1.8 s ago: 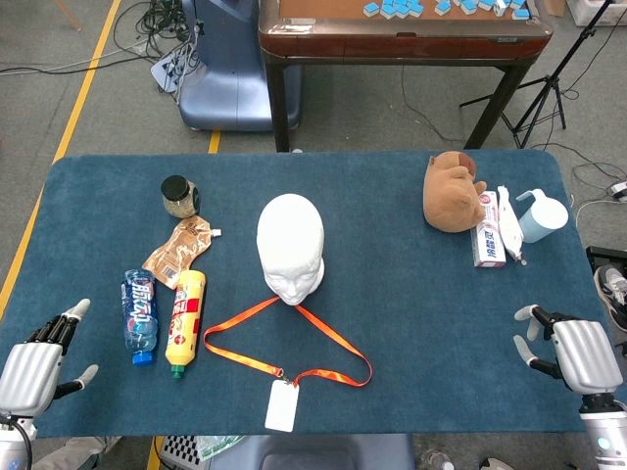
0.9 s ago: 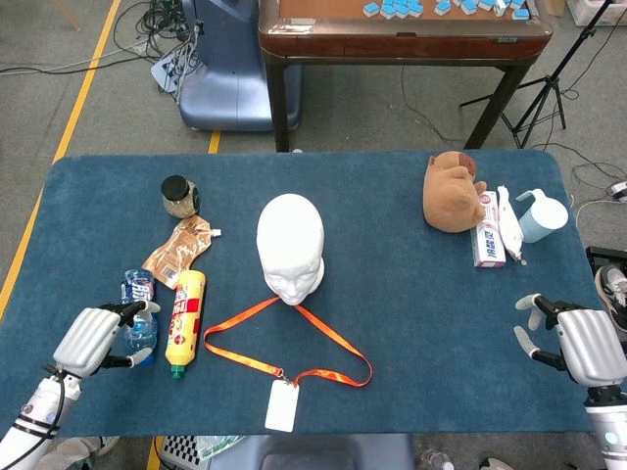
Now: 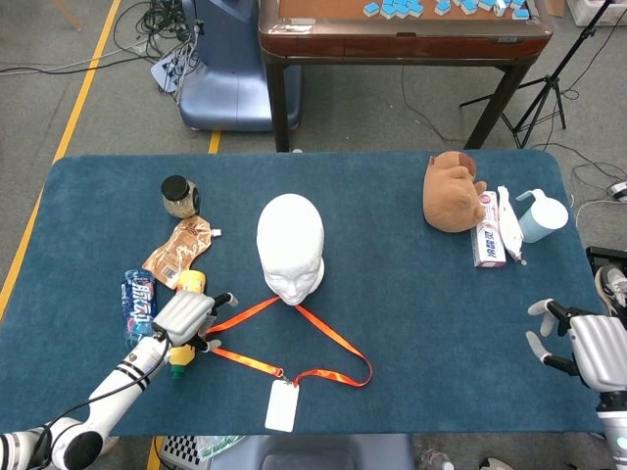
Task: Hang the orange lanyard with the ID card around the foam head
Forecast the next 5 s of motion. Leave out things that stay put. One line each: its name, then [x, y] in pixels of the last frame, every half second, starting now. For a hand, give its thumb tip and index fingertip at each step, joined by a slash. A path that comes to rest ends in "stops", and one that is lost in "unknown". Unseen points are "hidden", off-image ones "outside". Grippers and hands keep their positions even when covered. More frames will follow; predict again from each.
left robot hand: [218, 343]/[235, 303] [229, 339]/[240, 308] [231, 335]/[238, 307] [237, 336]/[242, 312] [242, 336]/[245, 317] [244, 331]/[246, 319] [244, 331]/[245, 323] [242, 337]/[243, 329] [240, 341]/[240, 334] [238, 343]/[238, 336] [237, 343]/[237, 338]
right robot hand: [529, 334]/[531, 311] [534, 335]/[536, 312] [542, 337]/[544, 314] [547, 339]/[549, 316] [552, 341]/[554, 318] [552, 342]/[555, 320] [536, 347]/[537, 324] [471, 354]/[463, 338] [405, 359]/[386, 349] [375, 371]/[357, 364] [385, 368]/[368, 361]

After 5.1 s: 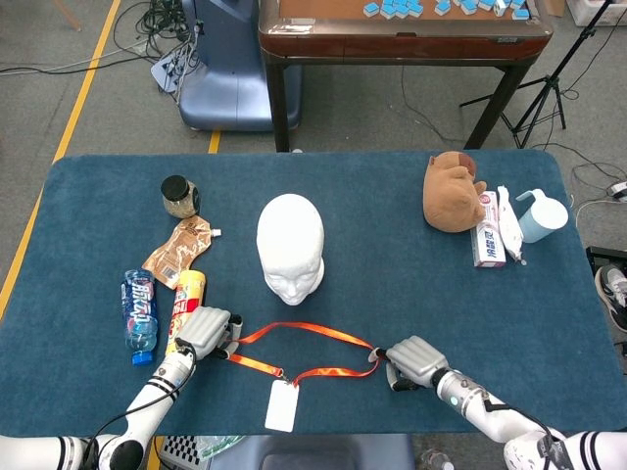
orange lanyard with white ID card: [292, 372] [296, 370] [296, 370] [296, 370] [296, 370] [296, 370] [295, 370] [295, 369] [295, 365] [299, 343] [298, 324]
left robot hand: [236, 344]/[236, 339] [241, 346]/[240, 340] [242, 343]/[241, 337] [240, 343]/[239, 337] [239, 343]/[238, 338] [238, 343]/[237, 338] [235, 343]/[234, 338] [234, 343]/[233, 338] [236, 334]/[235, 329] [252, 297]/[252, 291] [246, 261]/[246, 256]
right robot hand: [389, 366]/[371, 359] [392, 375]/[384, 336] [377, 369]/[370, 334] [367, 351]/[362, 328] [359, 340]/[356, 326] [355, 339]/[354, 327] [353, 335]/[353, 326] [352, 333]/[354, 327] [356, 326]/[359, 322] [376, 291]/[382, 286] [365, 262]/[371, 258]

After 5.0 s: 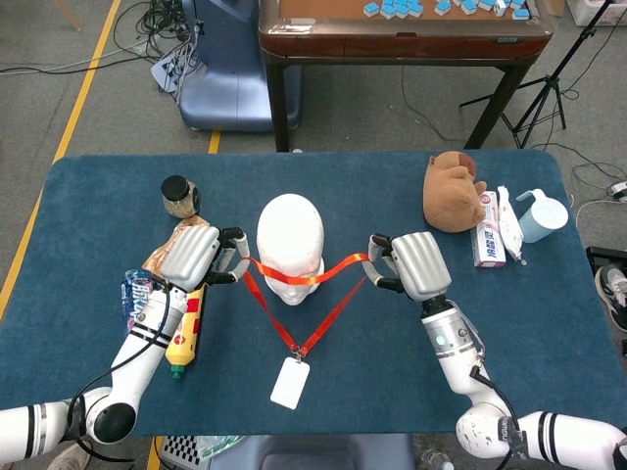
orange lanyard with white ID card: [298, 324] [299, 296] [300, 276] [300, 267] [301, 265] [303, 267] [302, 268] [306, 275] stops
left robot hand: [246, 261]/[246, 256] [235, 236]/[233, 230] [231, 217]/[230, 212] [229, 211]/[228, 206] [229, 216]/[221, 184] [230, 219]/[211, 161] [227, 208]/[198, 153] [219, 214]/[191, 156] [184, 255]/[166, 187] [149, 292]/[132, 225] [120, 315]/[99, 248]
right robot hand: [365, 262]/[371, 258] [363, 239]/[370, 234] [362, 220]/[369, 216] [363, 210]/[370, 206] [360, 218]/[372, 183] [355, 225]/[374, 158] [351, 213]/[373, 145] [353, 224]/[372, 154] [380, 261]/[382, 206] [402, 301]/[387, 274] [386, 325]/[370, 310]

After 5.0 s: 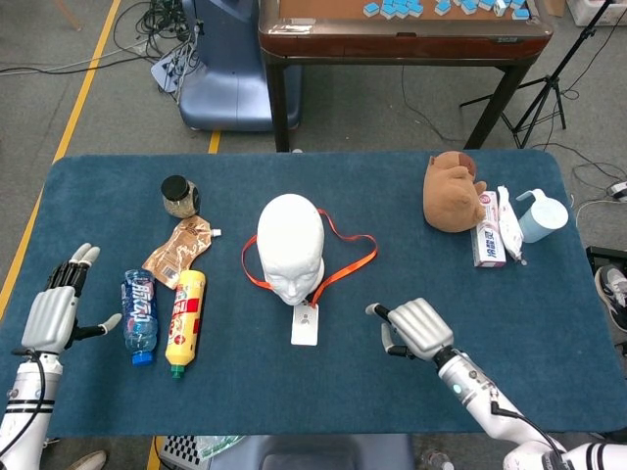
orange lanyard with white ID card: [307, 276] [307, 276] [307, 276] [307, 276] [307, 277] [308, 287] [309, 292] [309, 292] [308, 293] stops
left robot hand: [119, 316]/[97, 250] [112, 331]/[94, 264] [107, 342]/[91, 275] [108, 346]/[91, 278] [107, 349]/[90, 281] [108, 352]/[91, 284] [108, 353]/[91, 286] [106, 354]/[88, 288] [107, 355]/[90, 289] [105, 355]/[88, 289] [99, 354]/[81, 288]
right robot hand: [384, 326]/[368, 311] [355, 327]/[342, 316] [331, 333]/[320, 324] [322, 346]/[311, 337] [321, 345]/[310, 336] [319, 362]/[307, 353] [322, 353]/[310, 343] [325, 329]/[313, 318] [323, 331]/[312, 320] [320, 334]/[308, 324] [357, 334]/[352, 312]

